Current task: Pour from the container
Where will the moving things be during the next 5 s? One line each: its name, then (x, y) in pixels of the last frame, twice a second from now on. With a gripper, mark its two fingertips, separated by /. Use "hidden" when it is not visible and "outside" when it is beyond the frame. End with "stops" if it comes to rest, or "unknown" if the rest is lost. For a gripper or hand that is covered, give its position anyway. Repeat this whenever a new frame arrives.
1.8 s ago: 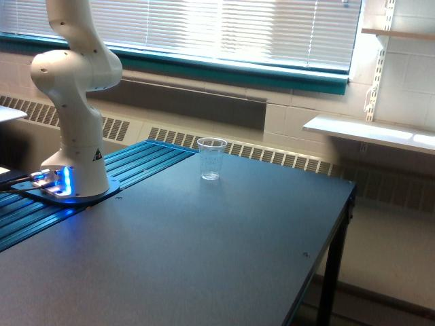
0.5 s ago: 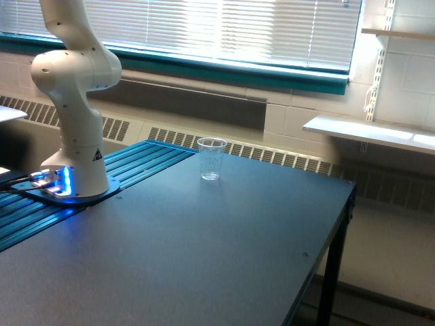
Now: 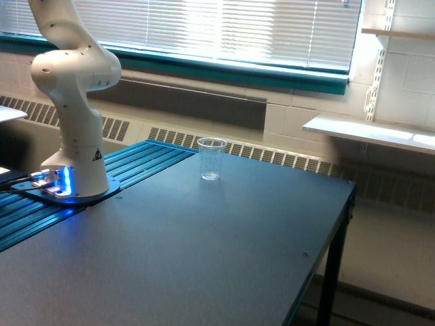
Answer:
clear plastic cup: hidden (267, 0) (252, 22) (237, 44) (228, 55) (222, 60) (216, 65) (211, 71) (208, 78) (204, 88) (197, 97)
dark brown beans: hidden (259, 3) (243, 28) (227, 54) (217, 67) (211, 71) (205, 75) (201, 79) (198, 85) (195, 96) (187, 105)
gripper: outside outside (244, 36)/(244, 36) (230, 52)/(230, 53) (224, 71)/(224, 72) (218, 80)/(218, 80) (212, 74)/(212, 74) (208, 76)/(208, 76) (205, 83)/(205, 83) (202, 95)/(201, 95) (194, 104)/(194, 104)

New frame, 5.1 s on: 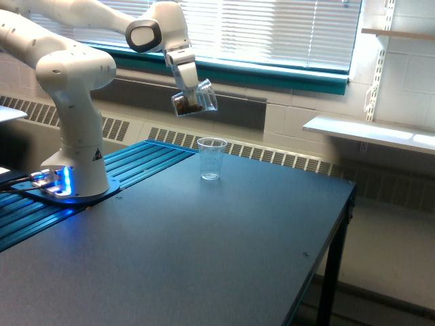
clear plastic cup: (195, 99) (191, 101) (187, 112) (186, 120) (187, 124) (191, 124) (194, 125) stops
dark brown beans: (186, 107) (182, 109) (179, 120) (179, 127) (180, 130) (185, 131) (188, 132) (190, 134) (192, 137) (195, 141) (199, 148)
gripper: (193, 105)/(192, 105) (189, 107)/(188, 107) (184, 119)/(184, 119) (184, 125)/(184, 125) (184, 130)/(183, 129) (189, 130)/(189, 130) (192, 130)/(191, 130) stops

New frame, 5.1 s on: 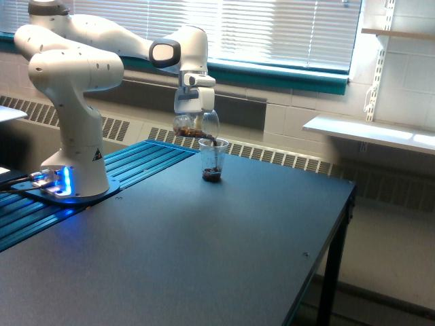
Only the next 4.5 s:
dark brown beans: (200, 150) (203, 158) (206, 162) (207, 164) (209, 167) (211, 169) stops

